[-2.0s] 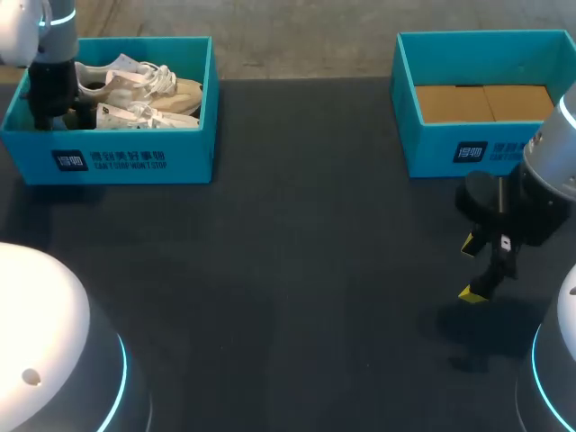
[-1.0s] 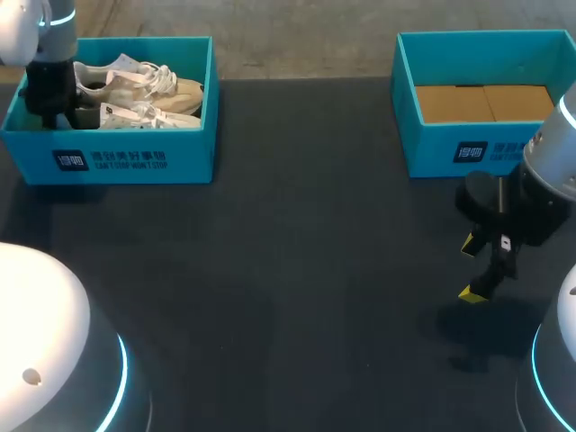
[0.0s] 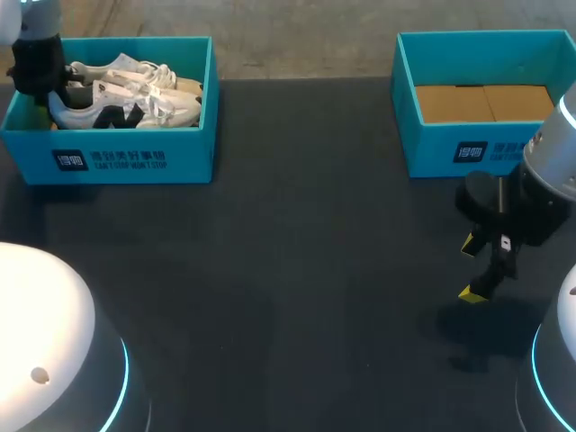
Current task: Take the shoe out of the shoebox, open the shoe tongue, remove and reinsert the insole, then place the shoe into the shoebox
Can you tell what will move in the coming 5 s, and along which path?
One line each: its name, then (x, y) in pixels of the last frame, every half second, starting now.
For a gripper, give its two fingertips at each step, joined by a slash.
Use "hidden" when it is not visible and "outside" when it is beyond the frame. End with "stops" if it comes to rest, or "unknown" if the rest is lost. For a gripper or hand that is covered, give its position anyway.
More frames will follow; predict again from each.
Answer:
white sneaker with black logo: (124, 110) (116, 98) (107, 86) (102, 75) (108, 66) (124, 64) (149, 81) (190, 126) (232, 178) (254, 197) (267, 209)
robot's left gripper: (59, 115)/(51, 115) (51, 106)/(43, 105) (39, 95)/(31, 94) (30, 75)/(22, 75) (30, 66)/(21, 66) (43, 64)/(33, 63) (62, 75)/(53, 74) (106, 121)/(96, 118) (140, 162)/(130, 159) (169, 192)/(159, 190) (173, 190)/(163, 187)

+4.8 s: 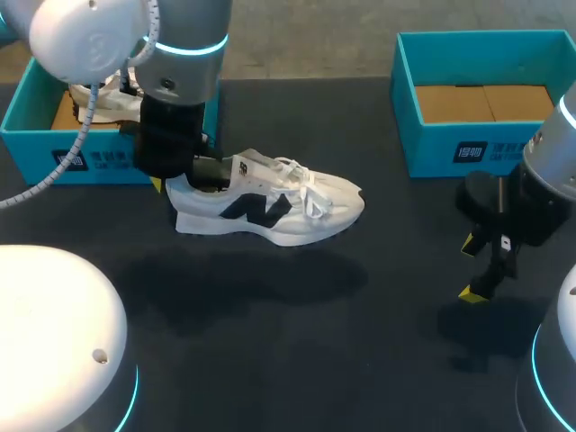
white sneaker with black logo: (264, 202) (273, 220) (295, 256) (312, 278) (322, 291) (328, 298) stops
robot's left gripper: (173, 190)/(163, 188) (181, 208)/(171, 206) (205, 248)/(195, 245) (226, 271)/(217, 268) (239, 282)/(230, 280) (245, 294)/(236, 292) (257, 296)/(231, 289) (268, 282)/(216, 278) (240, 259)/(185, 269) (237, 251)/(186, 278) (216, 244)/(176, 282)

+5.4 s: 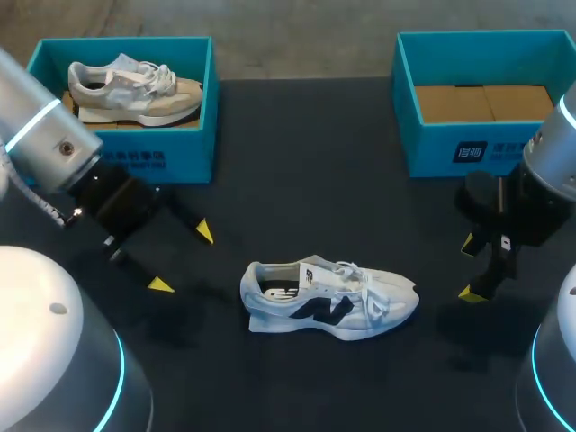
robot's left gripper: (208, 245)/(174, 288) (205, 242)/(177, 287) (206, 257)/(185, 300) (204, 270)/(186, 312) (202, 262)/(189, 302) (221, 271)/(213, 311) (232, 271)/(227, 311) (245, 276)/(239, 315) (258, 278)/(252, 317) (270, 278)/(264, 317) (281, 280)/(275, 318)

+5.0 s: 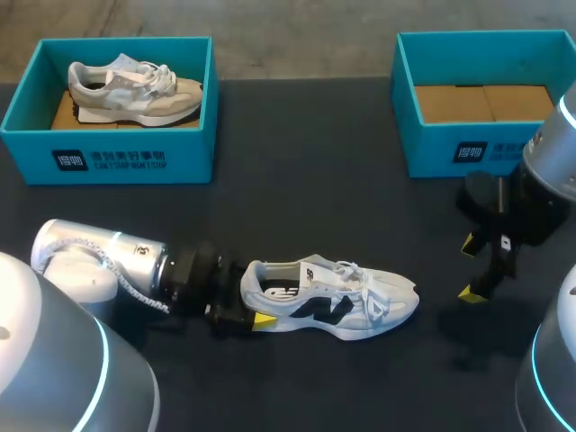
robot's right gripper: (466, 298)/(468, 257) (466, 298)/(468, 257) (466, 298)/(468, 257) (466, 298)/(468, 257) (453, 291)/(455, 246) (418, 283)/(421, 237) (384, 269)/(399, 228) (371, 265)/(407, 236) (370, 264)/(410, 238) (335, 284)/(388, 268) (315, 292)/(369, 275)

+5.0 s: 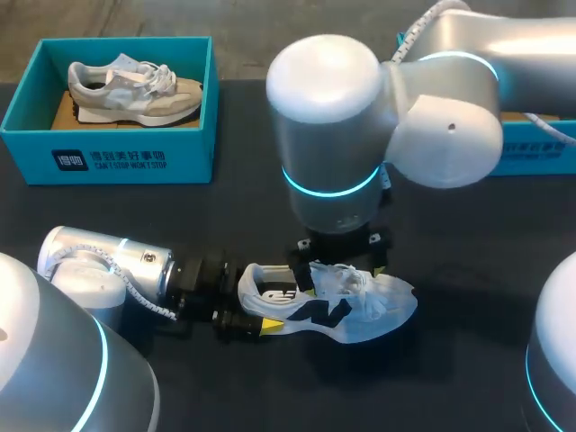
robot's right gripper: (315, 292)/(369, 275) (303, 284)/(358, 274) (292, 284)/(345, 272) (287, 291)/(339, 277) (287, 287)/(336, 272) (299, 288)/(346, 271) (311, 288)/(358, 272) (326, 285)/(375, 273) (338, 284)/(363, 281) (359, 278)/(360, 278) (376, 276)/(377, 276)

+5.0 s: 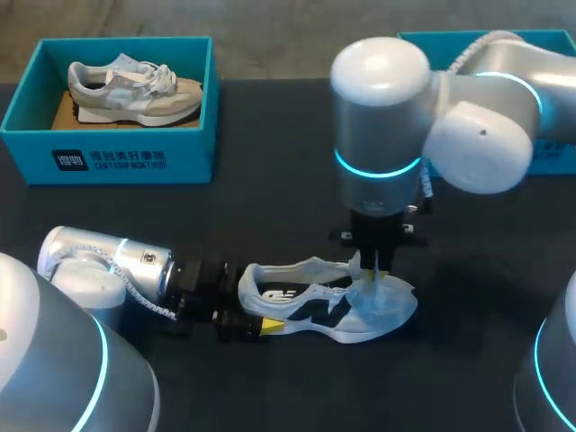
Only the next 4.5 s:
robot's right gripper: (376, 276)/(377, 276) (384, 276)/(386, 277) (392, 281)/(394, 281) (396, 285)/(404, 286) (374, 281)/(402, 285) (339, 267)/(379, 255) (322, 276)/(337, 258) (313, 267)/(313, 267) (310, 279)/(310, 279) (299, 279)/(299, 279)

